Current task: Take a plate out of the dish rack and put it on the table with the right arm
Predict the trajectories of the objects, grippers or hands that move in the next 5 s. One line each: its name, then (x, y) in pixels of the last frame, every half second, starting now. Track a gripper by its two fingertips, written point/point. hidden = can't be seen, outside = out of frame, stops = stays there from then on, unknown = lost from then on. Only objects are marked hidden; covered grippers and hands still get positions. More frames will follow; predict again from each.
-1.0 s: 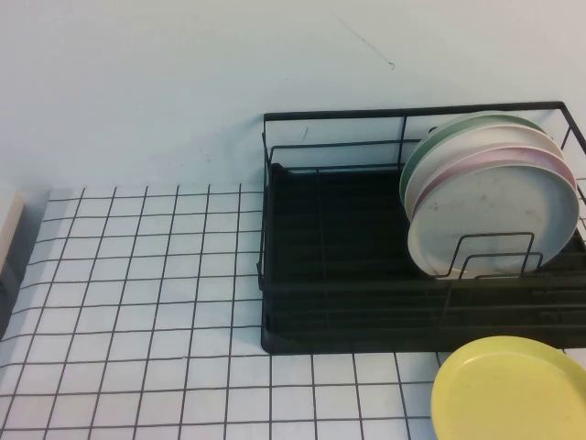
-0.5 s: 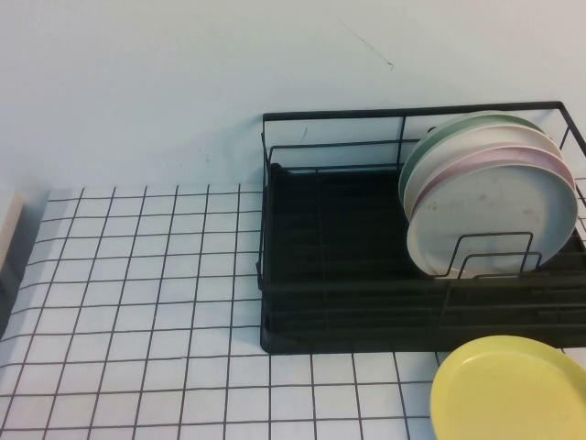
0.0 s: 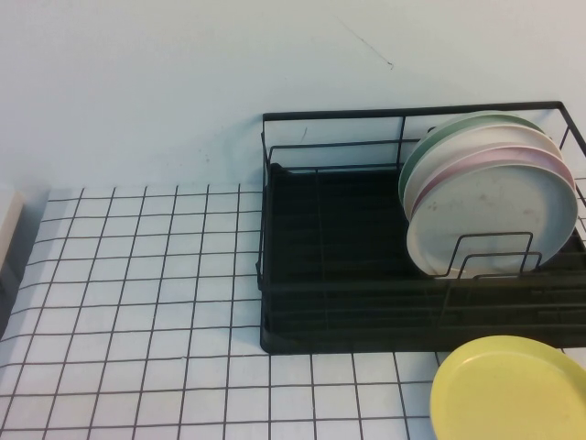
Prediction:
grey-blue plate: (493, 223) (493, 223) (493, 223) (493, 223) (493, 223) (493, 223) (492, 223) (490, 222) (485, 204) (499, 54) (573, 338)
gripper: outside outside outside outside outside outside (554, 220)/(565, 200) (530, 199)/(541, 183) (522, 168)/(533, 158) outside outside

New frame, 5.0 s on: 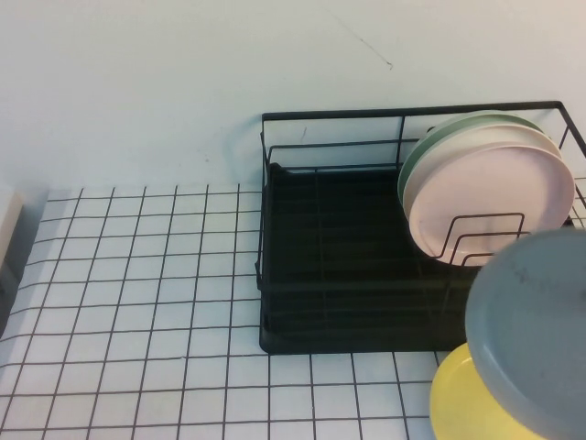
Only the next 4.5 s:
grey-blue plate: (573, 338) (537, 378) (530, 385) (523, 392) (516, 400) stops

